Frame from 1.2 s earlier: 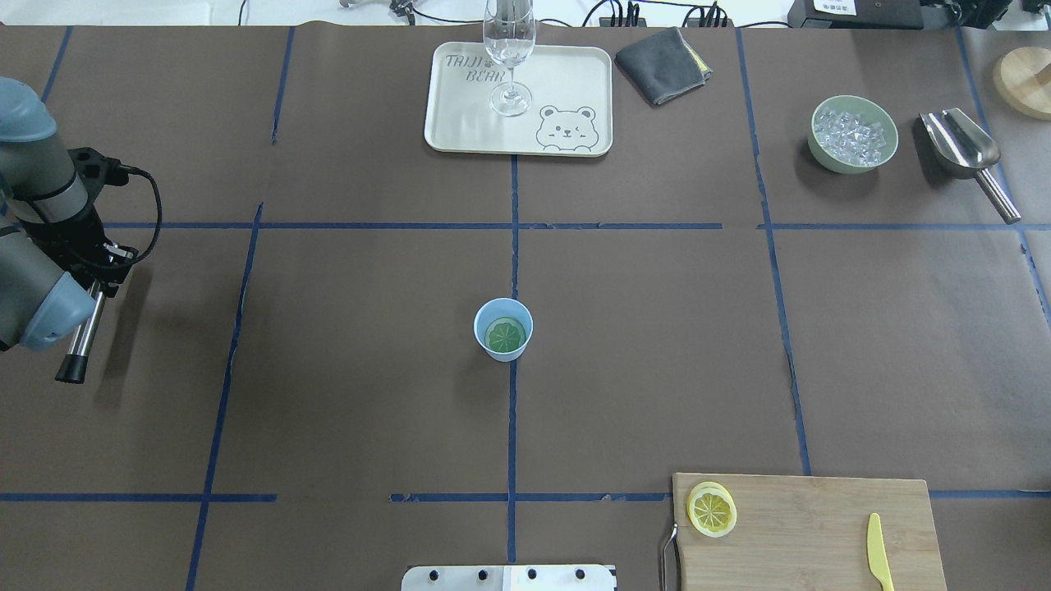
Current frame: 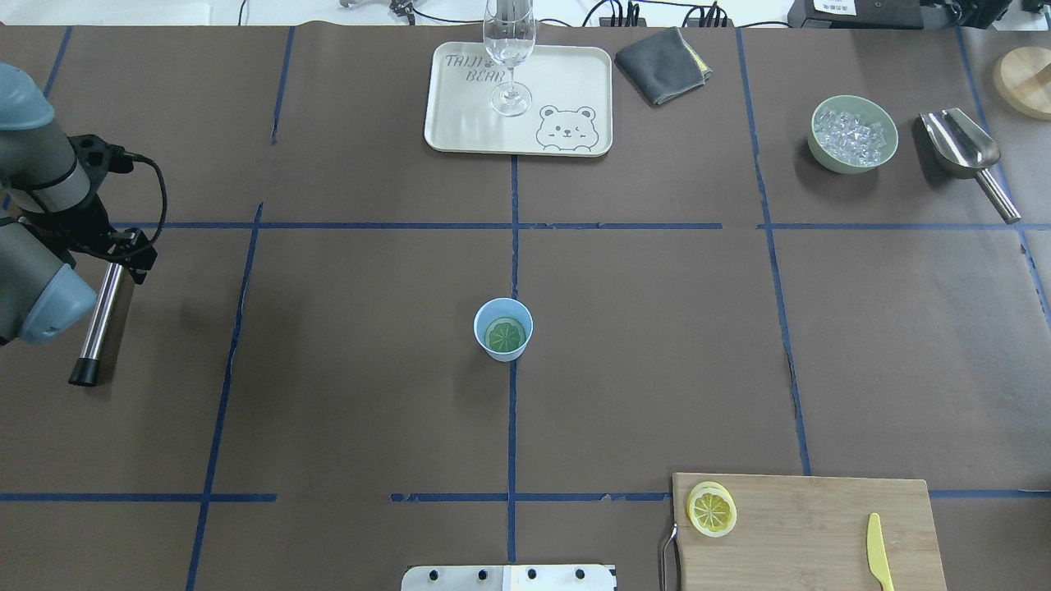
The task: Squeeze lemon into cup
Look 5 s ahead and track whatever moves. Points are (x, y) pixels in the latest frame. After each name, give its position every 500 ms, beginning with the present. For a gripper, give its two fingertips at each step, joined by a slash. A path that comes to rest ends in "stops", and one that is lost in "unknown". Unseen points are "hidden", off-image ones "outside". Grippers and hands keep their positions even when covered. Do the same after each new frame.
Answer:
robot's left gripper: (73, 270)/(139, 280) (51, 189)/(122, 197) outside outside outside outside outside outside outside stops

